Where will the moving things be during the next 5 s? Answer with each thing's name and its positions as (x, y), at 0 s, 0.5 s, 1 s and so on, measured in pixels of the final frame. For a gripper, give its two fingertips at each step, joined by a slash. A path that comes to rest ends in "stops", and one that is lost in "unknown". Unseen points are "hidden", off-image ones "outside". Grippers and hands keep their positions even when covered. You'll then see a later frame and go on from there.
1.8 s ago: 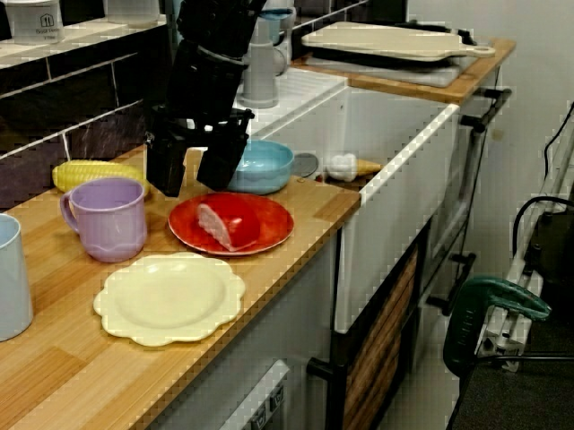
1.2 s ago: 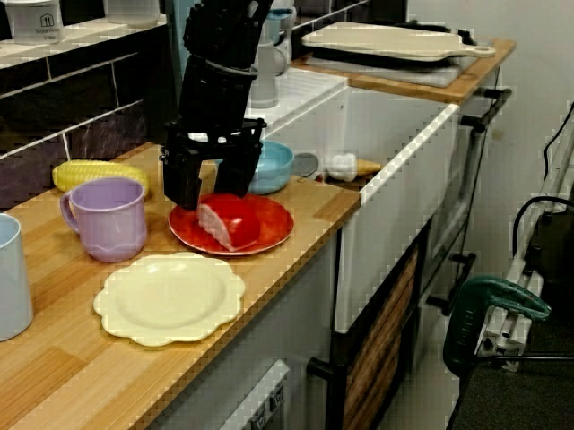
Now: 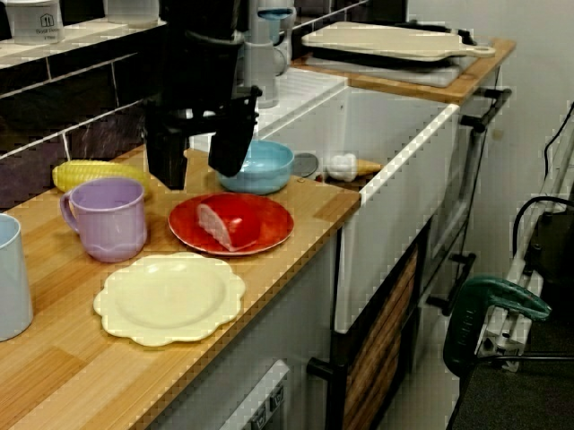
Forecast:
red toy ham: (229, 221) (229, 221) (229, 221) (229, 221) (229, 221) (229, 220) (229, 220) (232, 203) (237, 176) (232, 132) (227, 87)
black robot gripper: (174, 187)/(224, 174) (183, 191)/(232, 179) (191, 196)/(240, 185) (200, 200)/(249, 191) (205, 208)/(251, 199) (209, 217)/(253, 208) (213, 226)/(254, 217) (216, 214)/(257, 205) (220, 188)/(260, 179) (214, 142)/(256, 135) (208, 96)/(252, 90)

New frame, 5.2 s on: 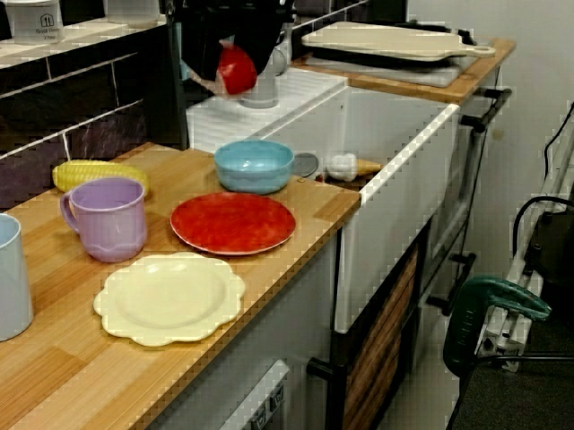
red toy ham: (225, 69) (244, 81) (263, 93) (276, 107) (264, 132) (252, 157) (249, 162) stops
black robot gripper: (205, 78)/(250, 73) (227, 88)/(268, 85) (248, 99)/(285, 98) (262, 111)/(297, 111) (251, 127)/(289, 127) (240, 143)/(281, 144) (214, 146)/(260, 145) (185, 145)/(235, 144) (156, 150)/(209, 148) (128, 164)/(181, 161) (118, 168)/(173, 166)

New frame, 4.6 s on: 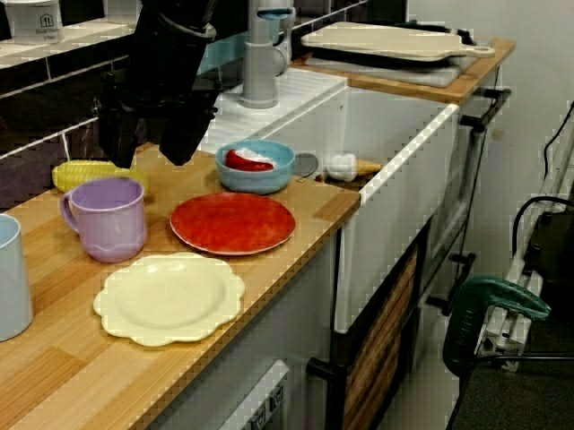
purple mug: (107, 219) (107, 219) (107, 219) (107, 219) (107, 219) (107, 219) (108, 219) (108, 219) (103, 207) (114, 181) (137, 148)
red plate: (233, 223) (233, 223) (233, 223) (233, 223) (233, 223) (233, 223) (230, 222) (227, 221) (220, 220) stops
black robot gripper: (122, 167)/(175, 164) (117, 168)/(172, 166) (111, 170)/(169, 168) (109, 176)/(167, 176) (108, 185)/(165, 186) (108, 195)/(164, 197) (113, 206)/(165, 209) (119, 217)/(167, 221) (123, 214)/(152, 217) (138, 193)/(157, 195) (161, 161)/(180, 164)

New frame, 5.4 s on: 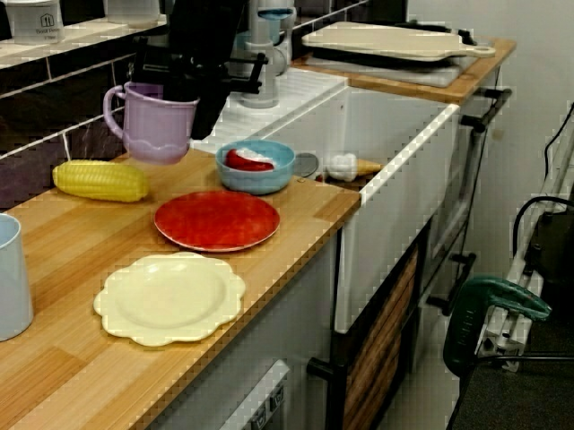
purple mug: (155, 122) (165, 113) (174, 105) (166, 105) (147, 110) (155, 113) (164, 116) (170, 123) (173, 134) (174, 146) (176, 157)
black robot gripper: (180, 136)/(198, 139) (188, 127)/(205, 131) (195, 118)/(212, 122) (187, 117)/(203, 121) (169, 122)/(184, 125) (176, 125)/(192, 127) (184, 128)/(200, 130) (190, 134)/(206, 136) (189, 141)/(210, 143) (185, 147)/(214, 149) (182, 153)/(217, 155)

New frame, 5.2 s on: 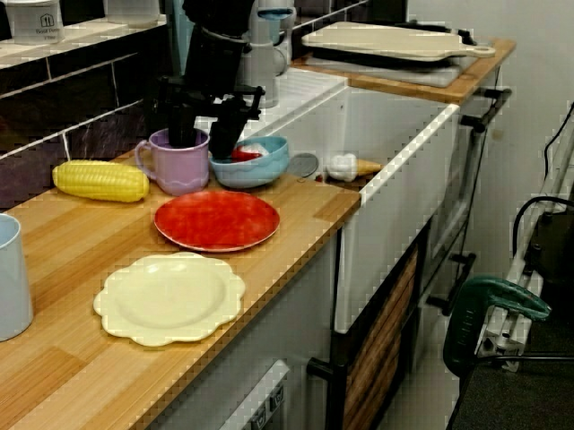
red toy ham: (246, 157) (252, 155) (256, 155) stops
black robot gripper: (181, 156)/(219, 158) (177, 158)/(224, 160) (174, 155)/(226, 156) (173, 144)/(225, 143) (163, 136)/(217, 135) (164, 139)/(217, 140) (175, 149)/(224, 153) (185, 156)/(230, 161) (192, 148)/(239, 151) (199, 140)/(248, 141) (173, 140)/(219, 138)

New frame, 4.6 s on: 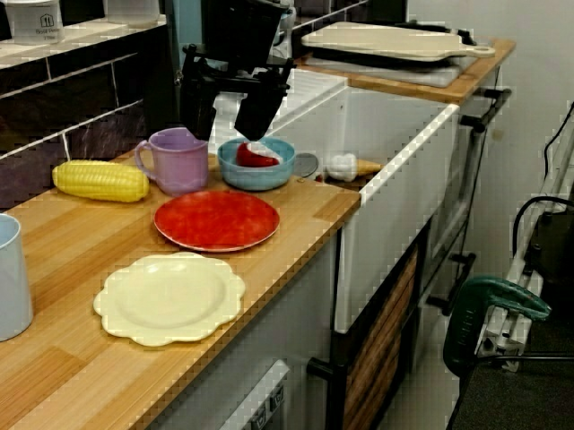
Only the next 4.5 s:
black robot gripper: (201, 139)/(250, 139) (166, 141)/(212, 138) (131, 143)/(173, 137) (121, 144)/(165, 138) (129, 145)/(177, 140) (137, 147)/(189, 141) (154, 155)/(196, 152) (173, 166)/(202, 164) (193, 176)/(208, 177) (207, 185)/(217, 187)

